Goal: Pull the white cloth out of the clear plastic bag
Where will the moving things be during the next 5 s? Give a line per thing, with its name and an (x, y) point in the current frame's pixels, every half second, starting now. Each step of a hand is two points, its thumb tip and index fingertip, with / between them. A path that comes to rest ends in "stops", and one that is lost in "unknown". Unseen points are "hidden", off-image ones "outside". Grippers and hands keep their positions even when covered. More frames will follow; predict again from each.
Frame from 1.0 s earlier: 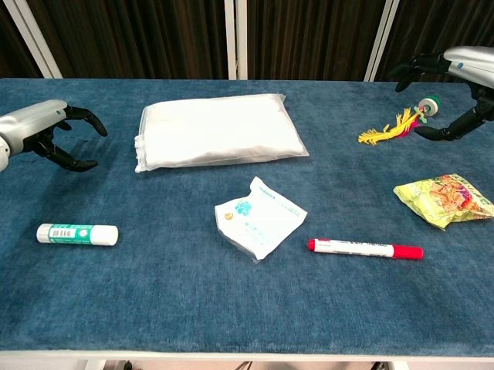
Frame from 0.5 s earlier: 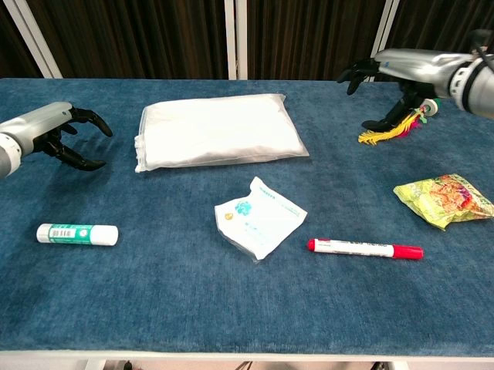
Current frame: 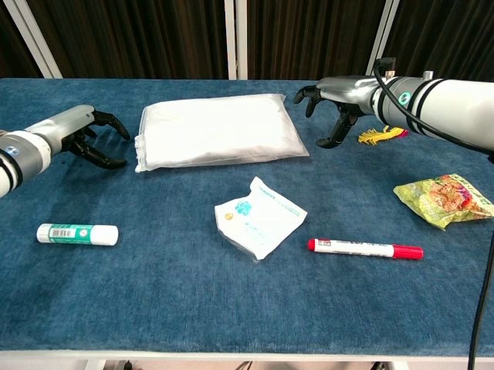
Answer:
white folded cloth: (219, 131) (222, 133) (224, 141) (239, 160) (239, 160) (242, 158) (237, 157) (225, 159) (221, 161) stops
clear plastic bag: (220, 131) (223, 133) (225, 141) (239, 160) (240, 160) (243, 158) (238, 157) (226, 159) (222, 161) stops
white medical packet: (259, 220) (262, 218) (264, 218) (266, 230) (266, 230) (267, 230) (266, 232) (265, 236) stops
left robot hand: (126, 163)/(129, 139) (142, 159)/(144, 134) (155, 169)/(157, 125) (158, 190)/(164, 134) (156, 190)/(164, 137) (160, 183)/(168, 141) (153, 177)/(160, 138) (137, 179)/(145, 136) (133, 182)/(142, 137) (133, 183)/(142, 140) (130, 186)/(140, 142)
right robot hand: (317, 143)/(295, 103) (306, 155)/(282, 113) (292, 172)/(265, 124) (319, 176)/(286, 127) (311, 159)/(282, 112) (305, 156)/(280, 109) (332, 154)/(306, 101) (360, 147)/(333, 94) (334, 119)/(307, 82) (295, 133)/(279, 116) (293, 129)/(283, 117)

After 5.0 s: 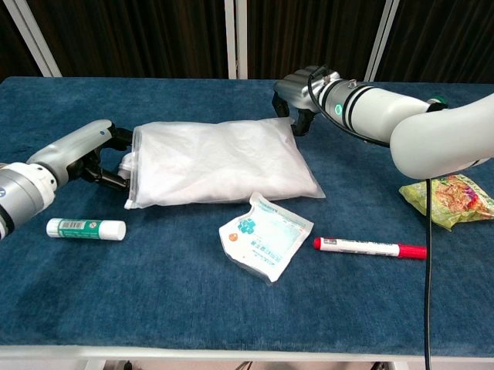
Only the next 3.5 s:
white folded cloth: (219, 163) (219, 164) (211, 158) (195, 144) (165, 151) (153, 158) (155, 163) (155, 163)
clear plastic bag: (221, 163) (220, 164) (221, 158) (258, 143) (328, 146) (356, 151) (360, 154) (360, 154)
left robot hand: (130, 186)/(140, 142) (130, 186)/(139, 143) (124, 179)/(130, 136) (112, 157)/(107, 122) (77, 147)/(77, 118) (54, 142)/(58, 106) (42, 139)/(50, 91) outside
right robot hand: (293, 129)/(283, 117) (292, 126)/(285, 117) (296, 119)/(291, 109) (340, 101)/(335, 90) (405, 104)/(398, 91) (437, 118)/(425, 85) (447, 133)/(429, 69) outside

